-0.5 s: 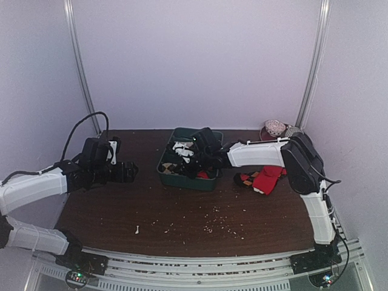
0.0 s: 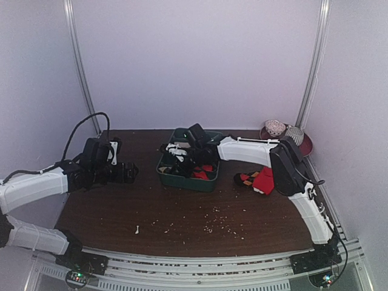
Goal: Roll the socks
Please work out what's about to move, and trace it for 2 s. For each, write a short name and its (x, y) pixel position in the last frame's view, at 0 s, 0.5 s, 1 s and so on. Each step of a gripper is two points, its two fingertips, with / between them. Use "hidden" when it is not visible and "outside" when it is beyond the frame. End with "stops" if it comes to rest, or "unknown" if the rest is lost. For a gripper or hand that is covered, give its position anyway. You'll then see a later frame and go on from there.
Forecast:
right gripper: (170, 173)/(172, 168) (169, 174)/(171, 169) (169, 174)/(172, 171) (172, 171)/(178, 170) (181, 161)/(193, 165)

